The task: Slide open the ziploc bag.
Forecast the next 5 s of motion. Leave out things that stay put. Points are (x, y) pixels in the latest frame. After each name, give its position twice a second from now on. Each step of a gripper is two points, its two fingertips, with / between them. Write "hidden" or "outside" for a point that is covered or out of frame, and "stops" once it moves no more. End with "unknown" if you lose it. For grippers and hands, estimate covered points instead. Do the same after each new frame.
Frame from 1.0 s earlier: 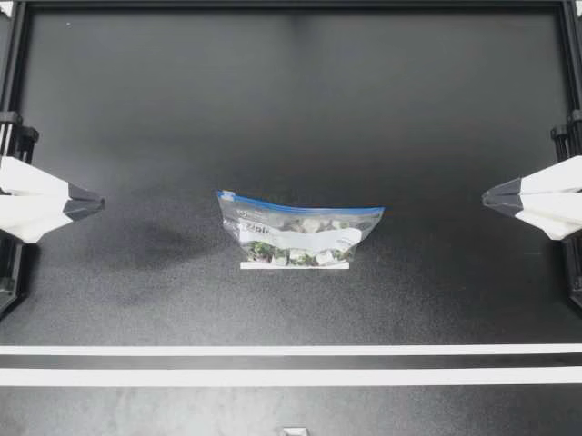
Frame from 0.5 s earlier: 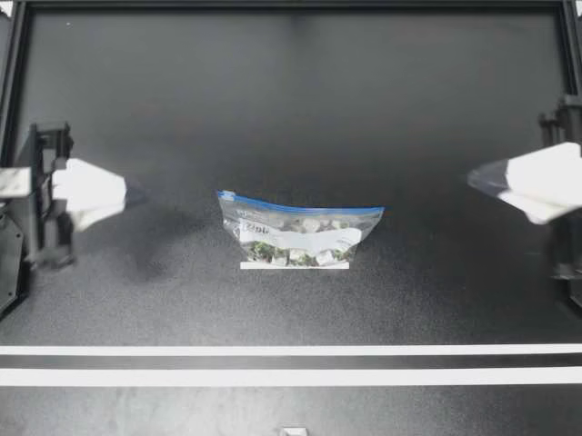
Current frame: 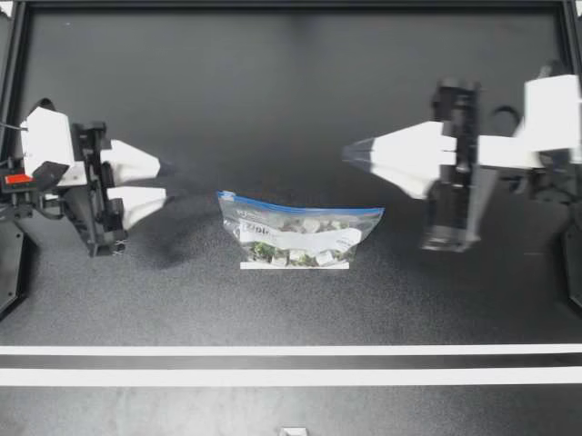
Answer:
robot's left gripper: (162, 164)/(168, 189) (190, 172)/(198, 210) (209, 178)/(215, 205) (212, 193)/(212, 193) (212, 193)/(212, 193) (212, 194)/(212, 194) (211, 194)/(211, 194) (211, 196)/(211, 196) (210, 196)/(210, 196) (210, 197)/(210, 197) (206, 193)/(206, 193)
robot's right gripper: (365, 157)/(365, 153) (276, 186)/(280, 140) (250, 203)/(253, 159) (237, 217)/(240, 176) (236, 223)/(239, 182) (235, 227)/(236, 186) (236, 222)/(237, 190) (250, 209)/(250, 201) (350, 212)/(350, 205) (384, 210)/(384, 202) (376, 208)/(375, 201)

